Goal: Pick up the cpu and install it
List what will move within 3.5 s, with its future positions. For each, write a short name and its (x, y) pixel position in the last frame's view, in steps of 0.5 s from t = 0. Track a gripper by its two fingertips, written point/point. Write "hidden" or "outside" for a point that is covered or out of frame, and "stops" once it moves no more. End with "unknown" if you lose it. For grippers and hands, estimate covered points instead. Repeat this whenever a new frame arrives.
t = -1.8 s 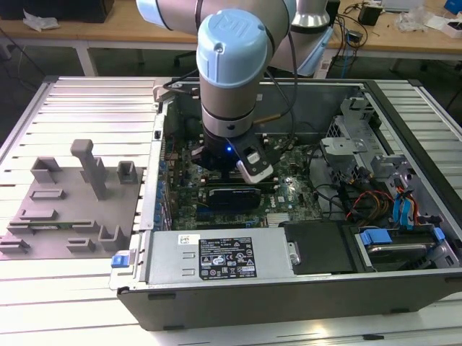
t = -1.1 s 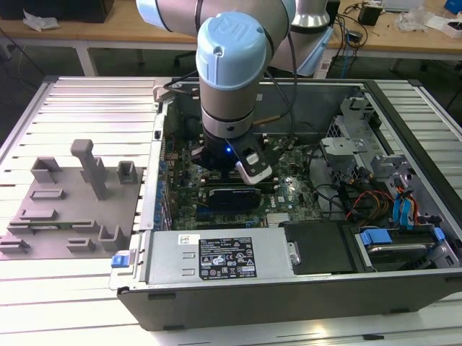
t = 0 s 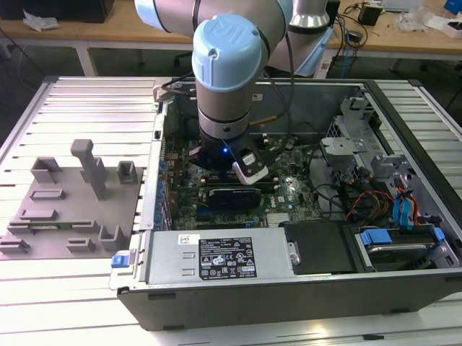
gripper: (221, 175)/(221, 175) (221, 173)/(221, 173) (222, 169)/(221, 169) (222, 172)/(222, 172) (226, 173)/(226, 173) (232, 170)/(232, 170) (235, 164)/(234, 164) (241, 163)/(241, 163)

